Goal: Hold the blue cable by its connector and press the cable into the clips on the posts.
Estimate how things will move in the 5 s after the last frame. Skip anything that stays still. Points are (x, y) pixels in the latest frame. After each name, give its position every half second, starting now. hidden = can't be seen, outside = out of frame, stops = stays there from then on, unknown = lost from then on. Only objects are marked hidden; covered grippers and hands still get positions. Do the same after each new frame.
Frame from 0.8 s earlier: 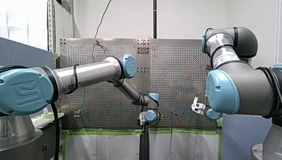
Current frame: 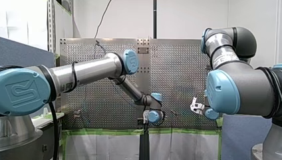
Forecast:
robot's left gripper: (163, 114) (170, 120) (172, 117) (175, 117) (176, 116) (176, 116) (176, 116) (173, 106) (167, 100) (164, 97) (158, 92)

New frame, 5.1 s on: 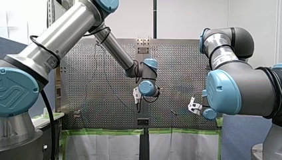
robot's left gripper: (156, 92) (152, 87) (148, 82) (144, 76) (139, 77) (131, 84) (124, 88) (122, 90) stops
robot's right gripper: (198, 108) (197, 108) (196, 108) (196, 108) (195, 107) (196, 105) (194, 96) (195, 93) stops

